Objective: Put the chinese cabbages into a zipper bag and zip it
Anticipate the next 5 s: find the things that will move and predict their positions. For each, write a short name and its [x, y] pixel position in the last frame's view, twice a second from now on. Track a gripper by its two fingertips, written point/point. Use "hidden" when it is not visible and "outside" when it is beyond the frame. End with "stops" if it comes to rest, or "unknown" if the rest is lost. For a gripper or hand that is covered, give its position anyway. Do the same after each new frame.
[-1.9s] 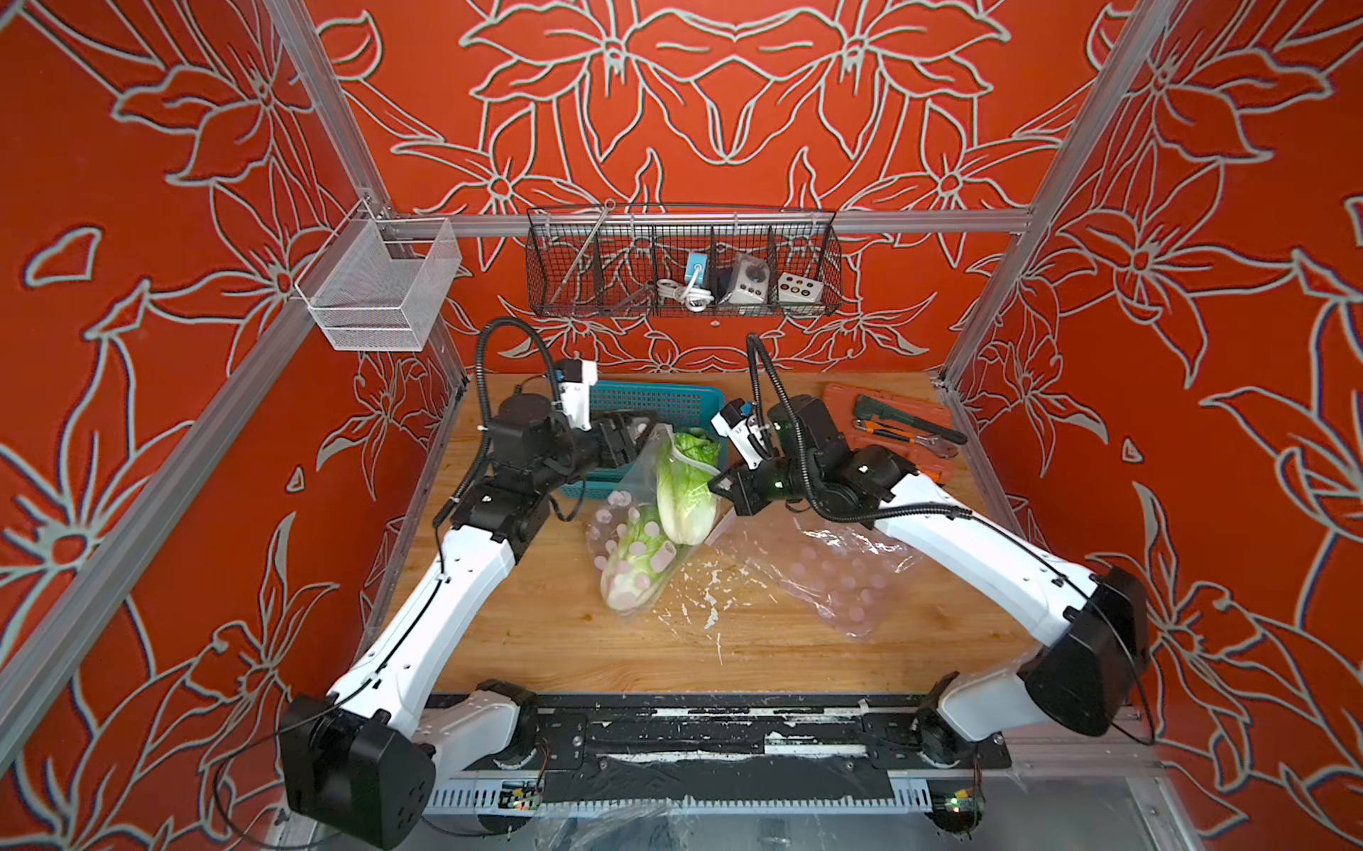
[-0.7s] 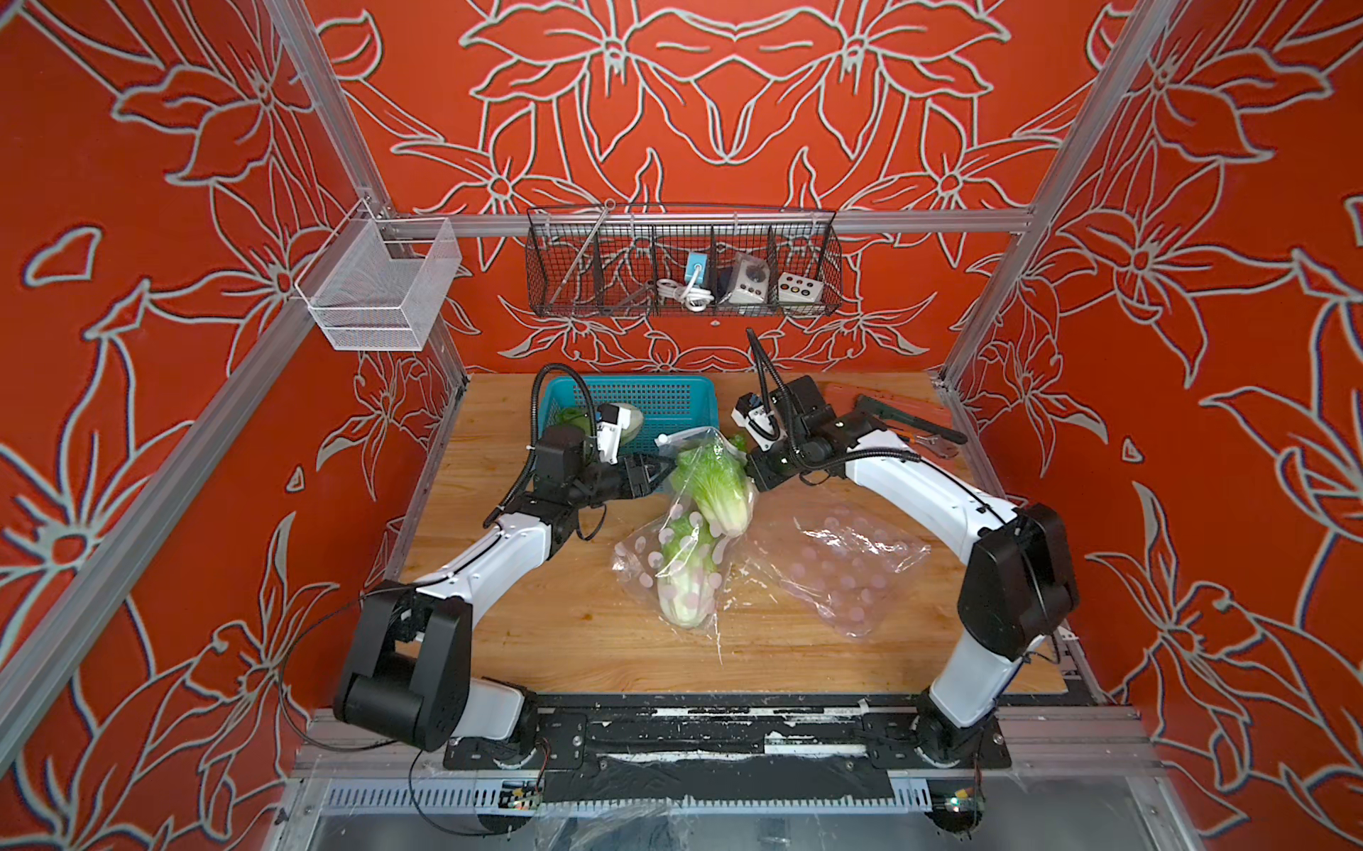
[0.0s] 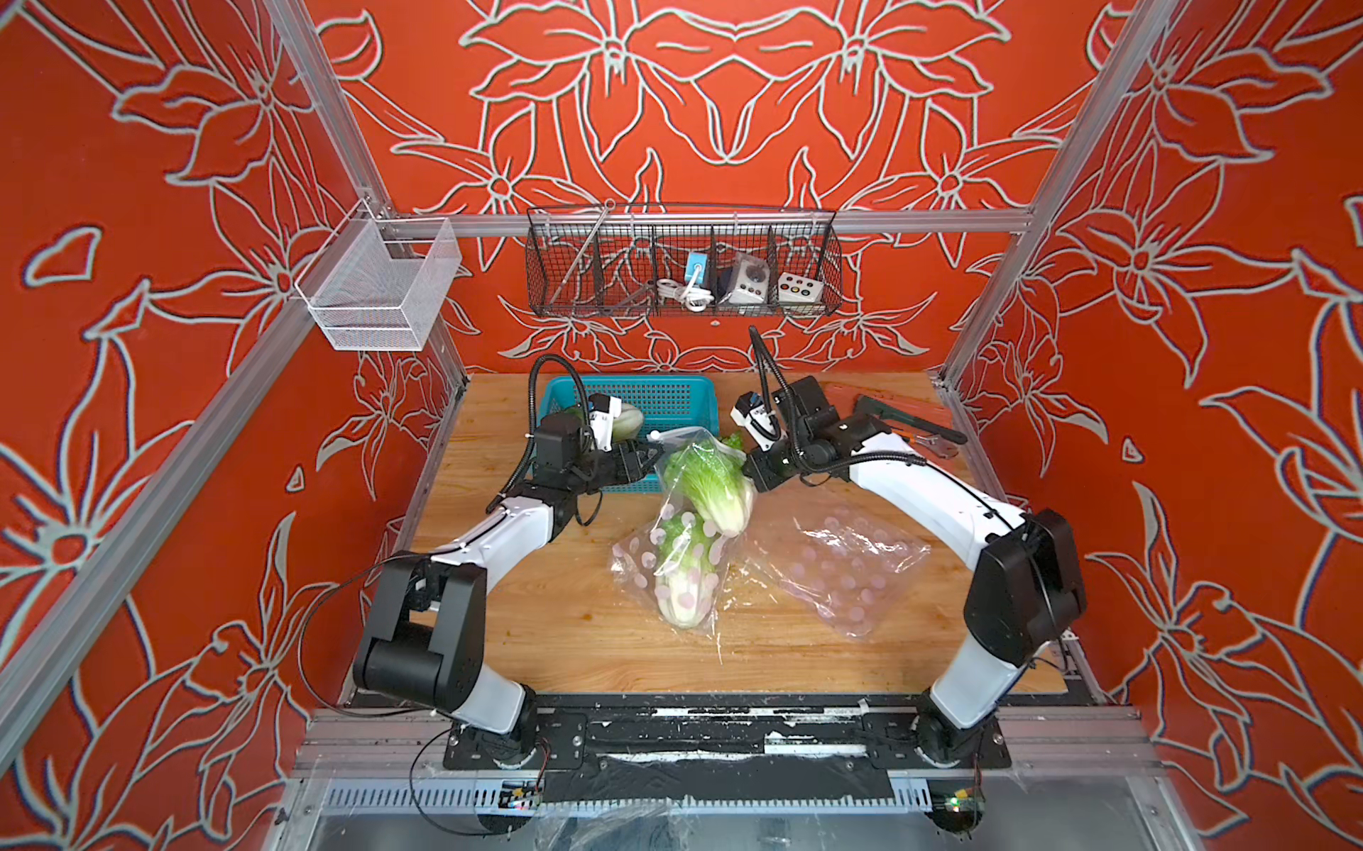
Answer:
dotted zipper bag: [681, 532] [684, 523] [701, 479] [697, 482] [687, 473] [681, 484] [679, 487] [677, 486] [680, 484] [688, 482] [690, 479]
chinese cabbage: [684, 572] [684, 564] [705, 519] [685, 518] [660, 511] stops
robot's left gripper: [652, 452]/[664, 450] [657, 433]/[657, 433] [660, 421]/[660, 421] [648, 427]/[649, 427] [667, 421]/[668, 422] [683, 431]/[684, 432] [683, 432]/[684, 433] [682, 431]/[683, 432] [677, 423]/[681, 429] [683, 421]/[683, 422] [680, 416]/[680, 417]
robot's right gripper: [744, 470]/[745, 470] [755, 467]/[755, 467] [759, 444]/[763, 441] [757, 449]/[757, 448] [774, 451]/[787, 440] [721, 417]/[735, 395] [691, 415]/[695, 389] [684, 424]/[685, 408] [685, 418]/[685, 414] stops

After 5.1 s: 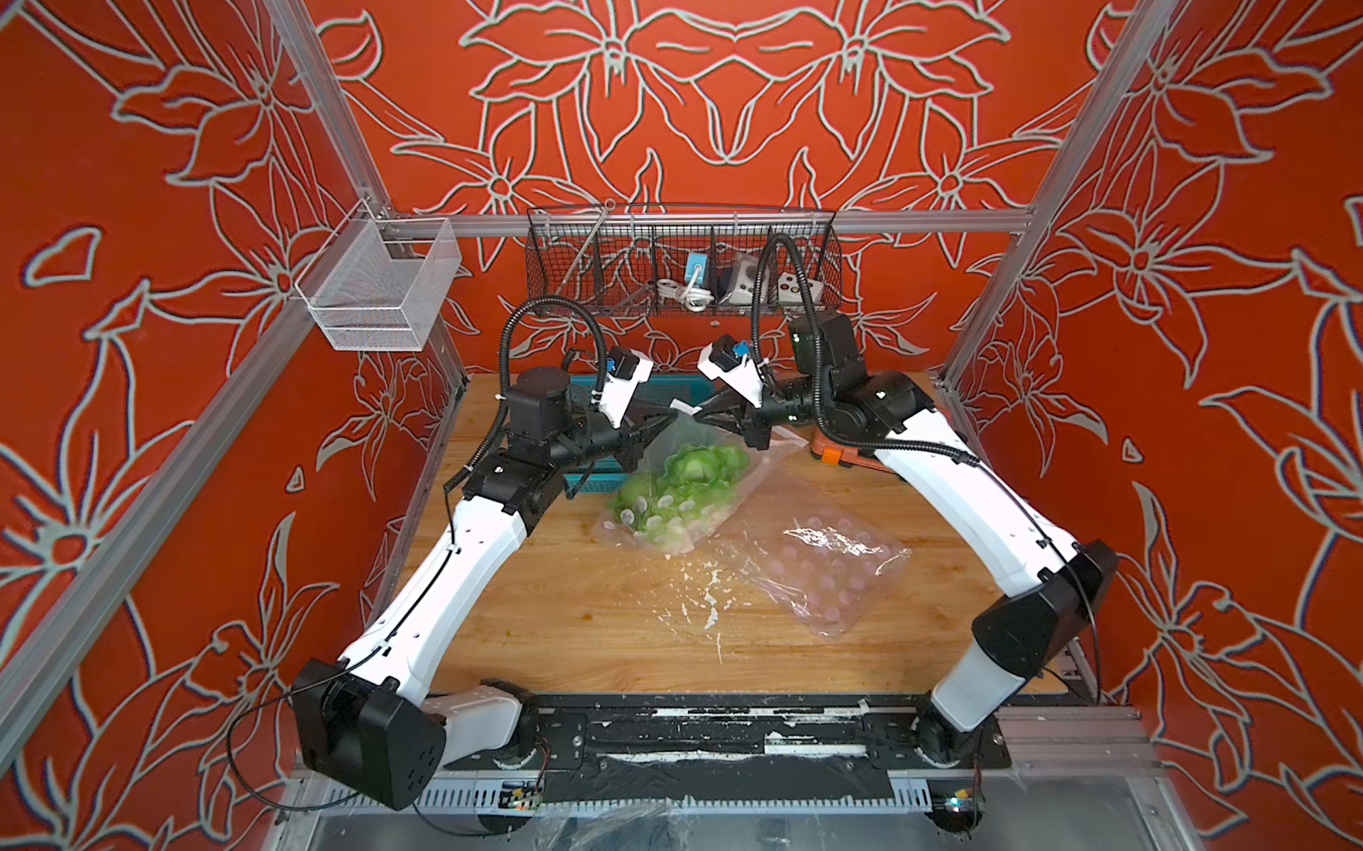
dotted zipper bag: [690, 479] [684, 472] [675, 468] [663, 467] [646, 471] [605, 481] [549, 496] [519, 505] [511, 506] [510, 507] [529, 507]
chinese cabbage: [650, 511] [658, 511] [653, 511] [644, 510] [636, 515] [598, 528] [541, 548] [511, 562] [498, 560] [491, 549] [501, 538]
chinese cabbage: [703, 477] [692, 481] [682, 484] [670, 486] [657, 488] [617, 497] [558, 510] [529, 517] [526, 517] [533, 521] [553, 524]
chinese cabbage: hidden hidden hidden [601, 423] [601, 423] [601, 423] [601, 423] [601, 423] [603, 424] [623, 430] [663, 438]
teal plastic basket: [628, 430] [628, 430] [628, 430] [628, 430] [628, 430] [628, 430] [628, 430] [628, 430] [631, 430] [655, 430] [705, 432]
robot's left gripper: [673, 411]/[674, 412] [641, 396]/[642, 396] [614, 395]/[615, 396] [590, 401]/[594, 401] [568, 453]/[590, 445] [599, 471]/[603, 469] [506, 452]/[509, 450] [450, 465]/[483, 438] [540, 451]/[571, 437] [612, 459]/[642, 453] [680, 481]/[708, 485]
robot's right gripper: [697, 415]/[699, 411] [736, 431]/[738, 427] [758, 437]/[760, 433] [755, 448]/[782, 431] [703, 478]/[732, 470] [667, 469]/[671, 468] [591, 480]/[591, 480] [541, 517]/[550, 518] [674, 465]/[697, 464] [700, 455]/[717, 451] [766, 437]/[793, 433]

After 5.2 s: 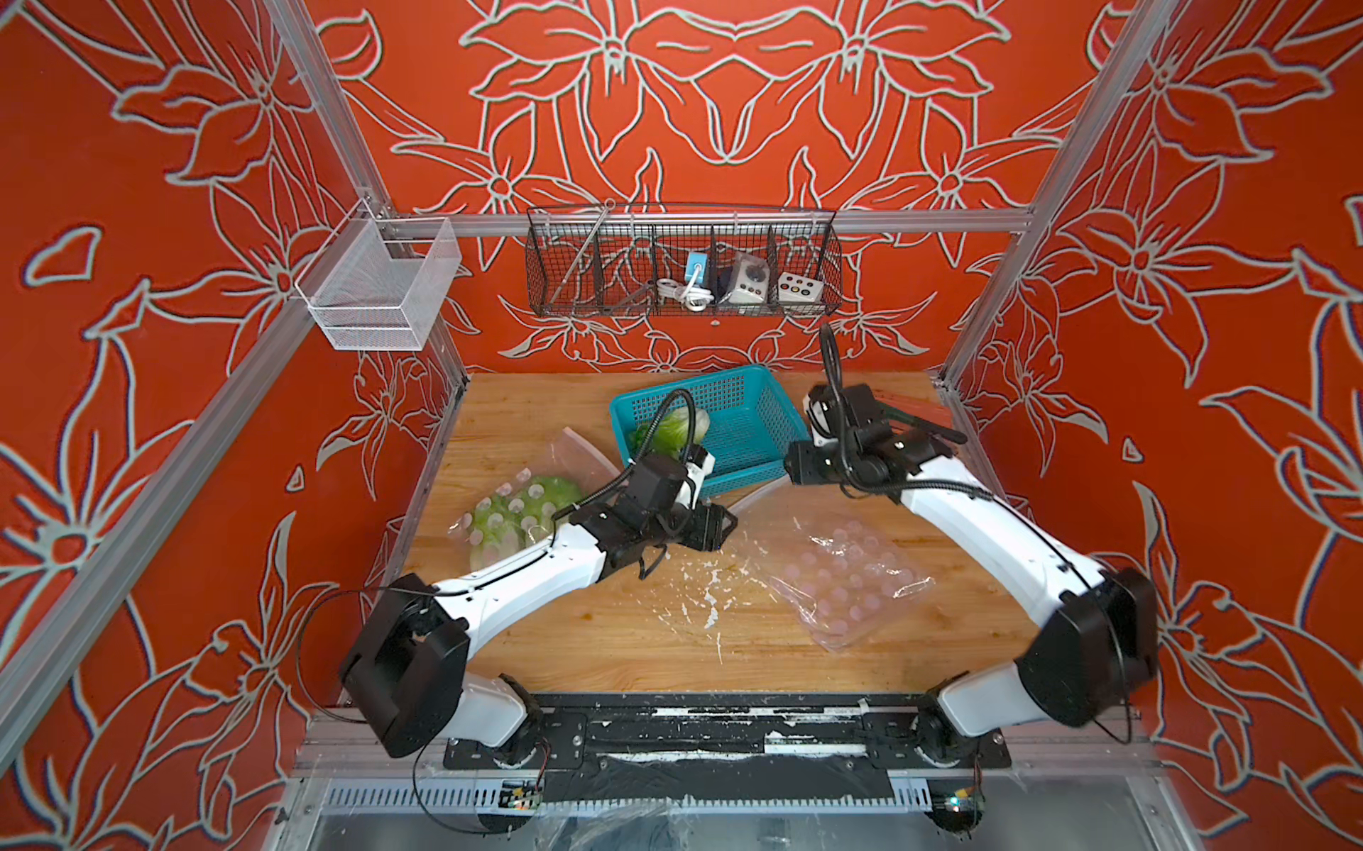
dotted zipper bag: [822, 557] [826, 555] [829, 557] [827, 553] [824, 549] [818, 542] [845, 473] [751, 457] [723, 478] [730, 491] [770, 512]
robot's left gripper: [706, 514]/[735, 522] [718, 546]/[748, 554] [735, 549]/[764, 557] [733, 538]/[762, 546] [730, 534]/[759, 541] [722, 522]/[748, 527] [661, 461]/[682, 458] [603, 443]/[625, 435] [607, 485]/[628, 476] [633, 499]/[650, 492] [702, 488]/[703, 489]
robot's right gripper: [787, 463]/[815, 462] [856, 532]/[904, 547] [884, 565]/[926, 592] [884, 569]/[884, 570] [889, 558]/[923, 582] [892, 579]/[892, 580] [846, 418]/[846, 419] [793, 366]/[793, 366] [807, 481]/[808, 481] [811, 480]/[811, 480] [833, 454]/[869, 465]

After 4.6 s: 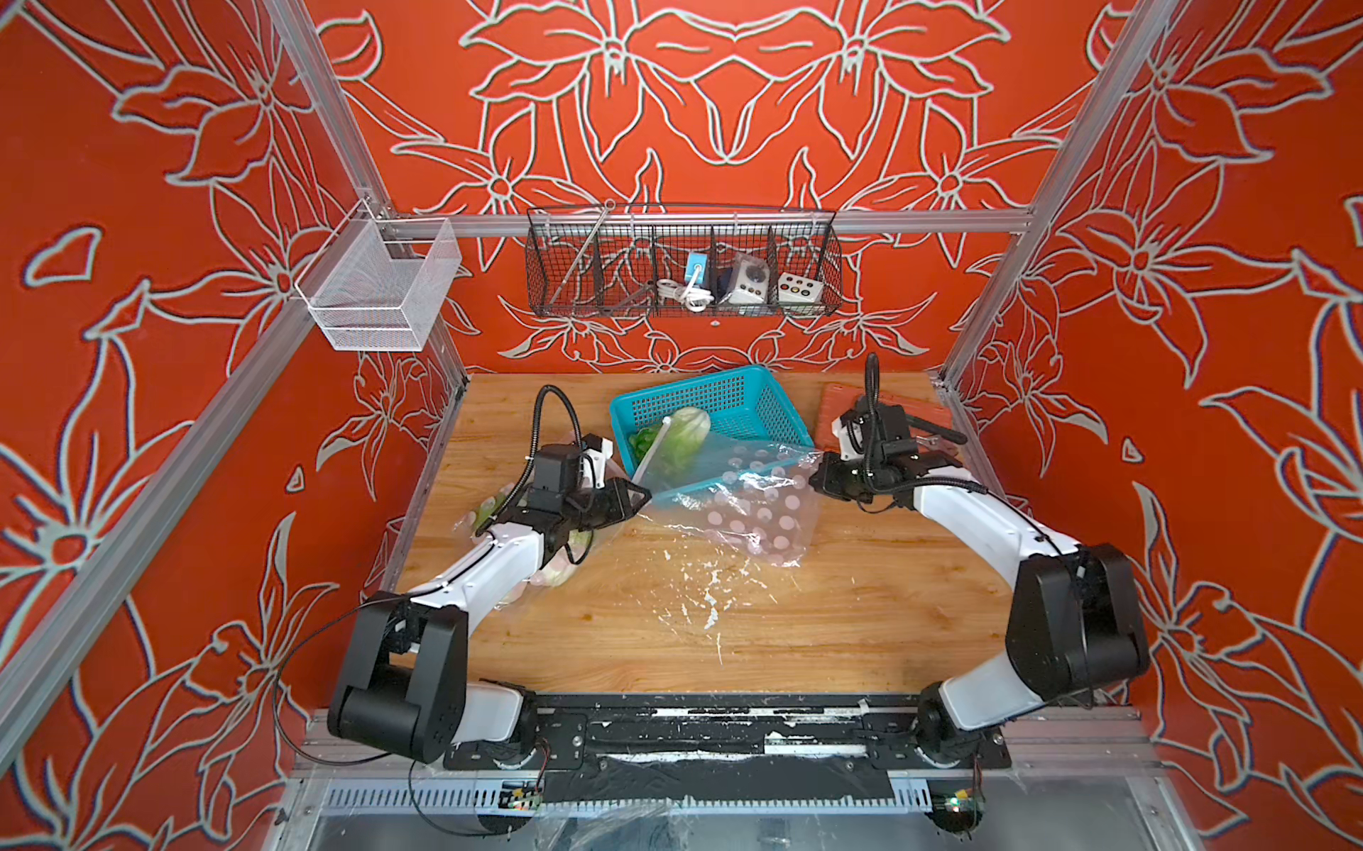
dotted zipper bag: [730, 491] [779, 517] [797, 543] [794, 545] [797, 557] [799, 562] [786, 530] [773, 536] [777, 507] stops
robot's left gripper: [640, 498]/[650, 494] [714, 498]/[715, 498] [728, 520]/[728, 521] [726, 518]/[727, 519] [728, 516]/[728, 517] [729, 516]/[730, 517] [703, 507]/[723, 524] [694, 485]/[714, 491] [693, 505]/[712, 506] [710, 517]/[725, 517] [698, 495]/[718, 498]
robot's right gripper: [811, 481]/[812, 481] [832, 440]/[869, 453] [742, 455]/[774, 466] [739, 470]/[752, 474] [733, 471]/[756, 478] [738, 472]/[744, 474] [737, 455]/[738, 456] [729, 468]/[729, 468] [733, 469]/[734, 469] stops

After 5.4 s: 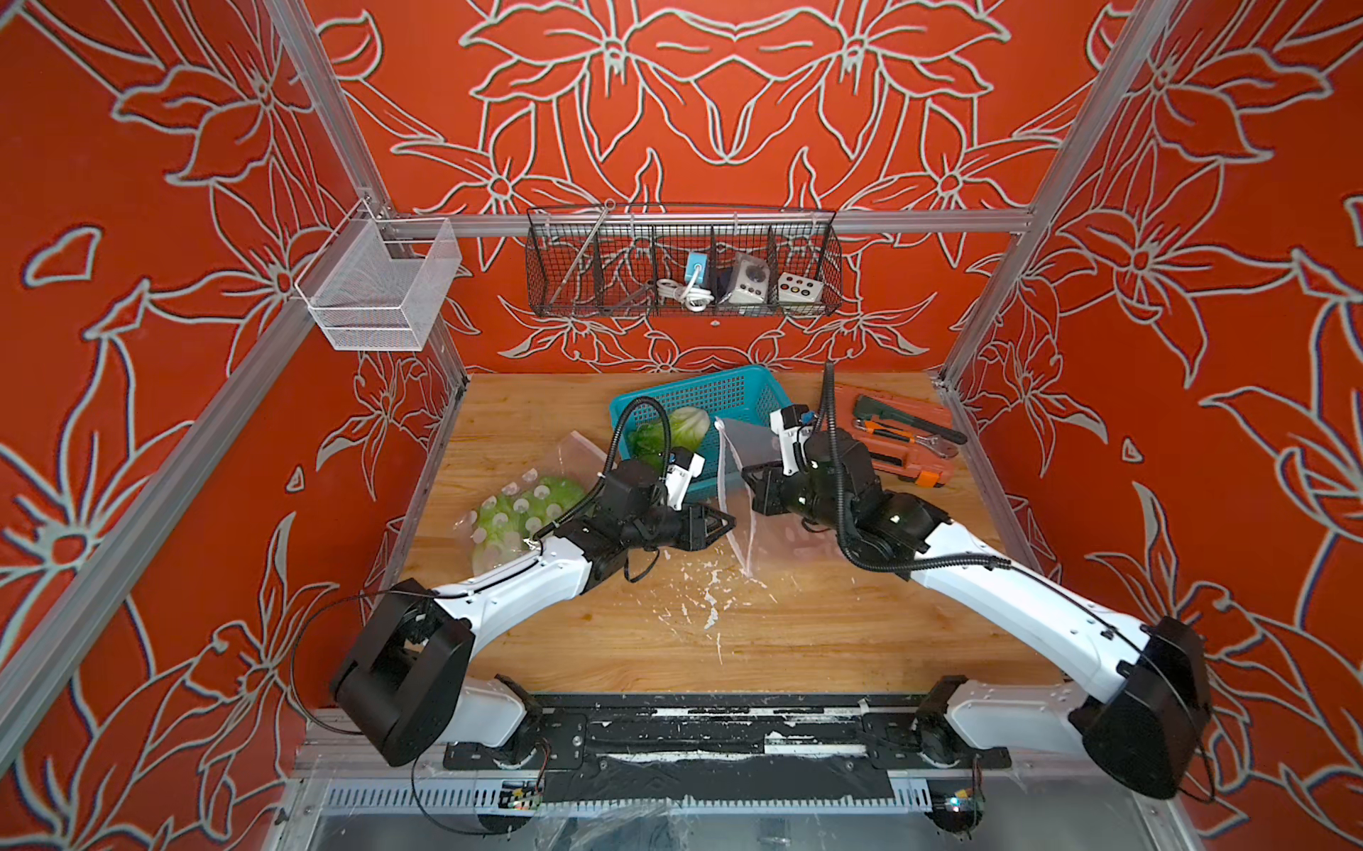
dotted zipper bag: [782, 500] [790, 513] [797, 511] [799, 511] [800, 511] [804, 501] [821, 528] stops
chinese cabbage: [669, 440] [669, 440] [669, 440] [669, 440] [669, 440] [669, 440] [669, 440] [670, 440] [684, 435] [694, 410] [732, 464]
robot's left gripper: [723, 521]/[734, 523] [720, 531]/[720, 531] [733, 527]/[734, 527] [734, 527]/[734, 527] [734, 527]/[734, 527] [711, 512]/[711, 512] [719, 518]/[733, 519] [643, 440]/[677, 443] [654, 444]/[680, 456] [665, 431]/[667, 432] [699, 483]/[701, 484]
robot's right gripper: [743, 472]/[743, 472] [775, 491]/[784, 489] [742, 500]/[773, 495] [741, 509]/[775, 502] [730, 497]/[761, 491] [774, 496]/[774, 495] [762, 486]/[763, 486] [767, 487]/[767, 487] [774, 482]/[774, 482] stops

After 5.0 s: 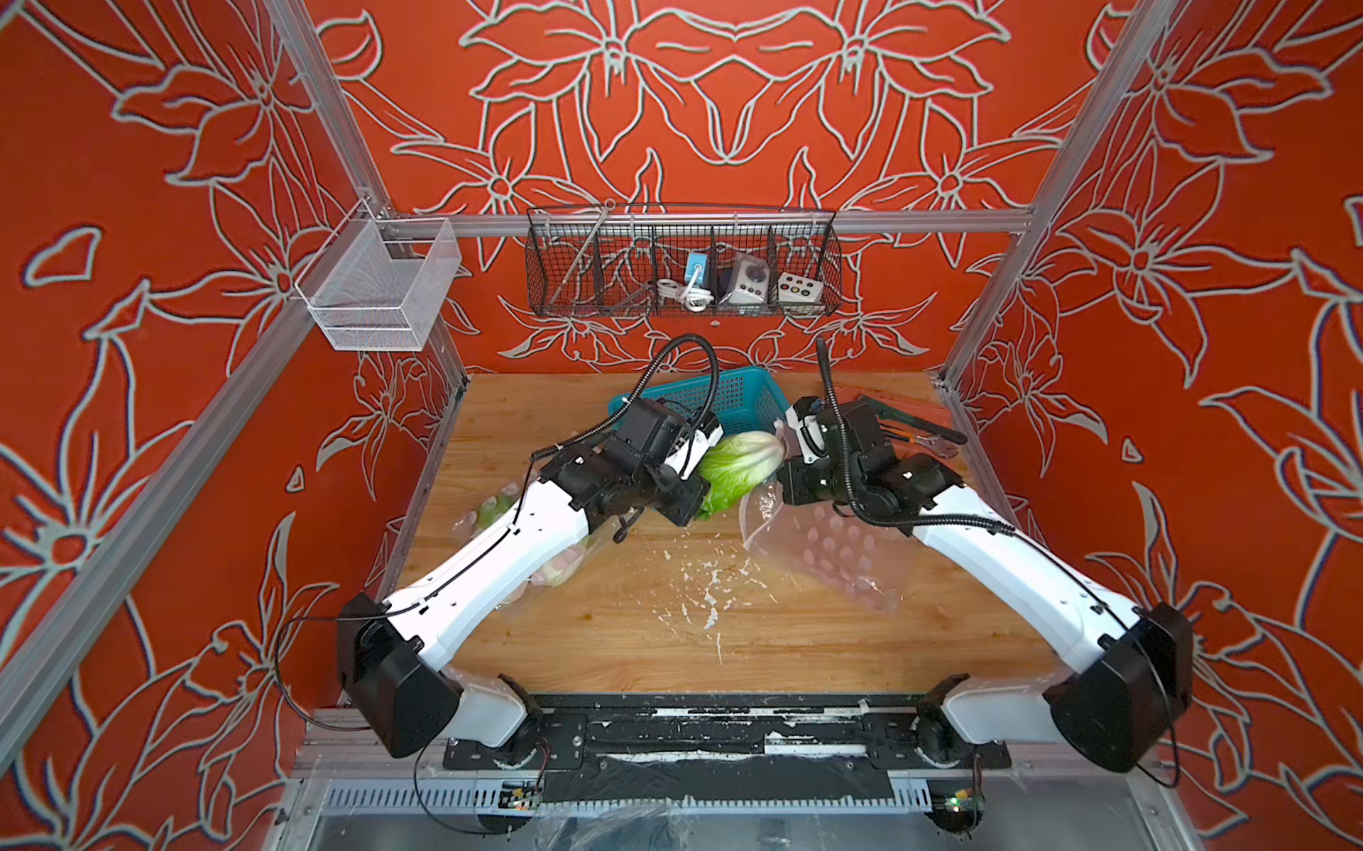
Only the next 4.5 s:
dotted zipper bag: [826, 532] [828, 513] [811, 500] [799, 479] [803, 470] [788, 469] [760, 474] [760, 474] [760, 474] [745, 457]
chinese cabbage: [735, 468] [726, 504] [733, 502] [730, 511] [746, 498] [742, 490] [726, 485] [726, 485] [726, 487] [747, 474]
robot's left gripper: [700, 489]/[701, 490] [697, 521]/[698, 522] [709, 516]/[710, 517] [720, 516]/[721, 517] [725, 515]/[726, 516] [742, 499]/[752, 516] [650, 441]/[675, 451] [671, 498]/[684, 497] [691, 497]/[692, 497] [727, 465]/[728, 465]
robot's right gripper: [779, 475]/[779, 475] [773, 477]/[774, 476] [748, 486]/[749, 485] [740, 482]/[741, 482] [731, 483]/[731, 483] [725, 470]/[725, 470] [739, 447]/[740, 447] [740, 447]/[740, 447] [741, 449]/[741, 449] [766, 441]/[767, 441]

